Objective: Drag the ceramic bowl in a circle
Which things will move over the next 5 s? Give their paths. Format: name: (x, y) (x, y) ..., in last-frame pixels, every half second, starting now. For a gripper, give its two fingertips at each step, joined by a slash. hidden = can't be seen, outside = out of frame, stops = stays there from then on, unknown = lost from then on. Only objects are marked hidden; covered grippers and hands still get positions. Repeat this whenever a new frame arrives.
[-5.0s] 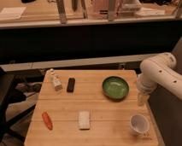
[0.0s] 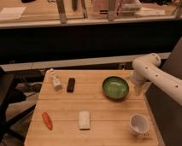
green ceramic bowl: (115, 88) (114, 89) (113, 90) (112, 91) (110, 91) (109, 92) (108, 93) (107, 94) (105, 94) (104, 95) (103, 96)
robot's right gripper: (138, 95)/(127, 80) (137, 96)/(125, 81) (136, 98)/(124, 83) (136, 99)/(123, 85) (135, 100)/(123, 86) (135, 101)/(122, 87) (133, 100)/(123, 90) (129, 98)/(126, 94) (125, 99)/(124, 98) (119, 101)/(118, 100) (115, 103)/(114, 103)

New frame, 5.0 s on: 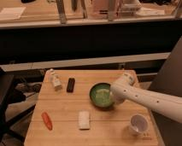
green ceramic bowl: (103, 96) (102, 96) (102, 96) (101, 96) (101, 96) (100, 96) (99, 97) (99, 97) (98, 97) stops
robot's right gripper: (115, 103)/(114, 103) (113, 104)/(112, 103) (112, 104)/(111, 103) (112, 103)/(111, 102) (112, 103)/(111, 102) (112, 103)/(110, 102) (112, 102)/(110, 102) stops

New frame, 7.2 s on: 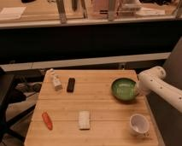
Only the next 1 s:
green ceramic bowl: (125, 89) (120, 91) (115, 94)
robot's right gripper: (138, 96)/(137, 95) (135, 97)/(134, 97) (132, 99)/(131, 98)

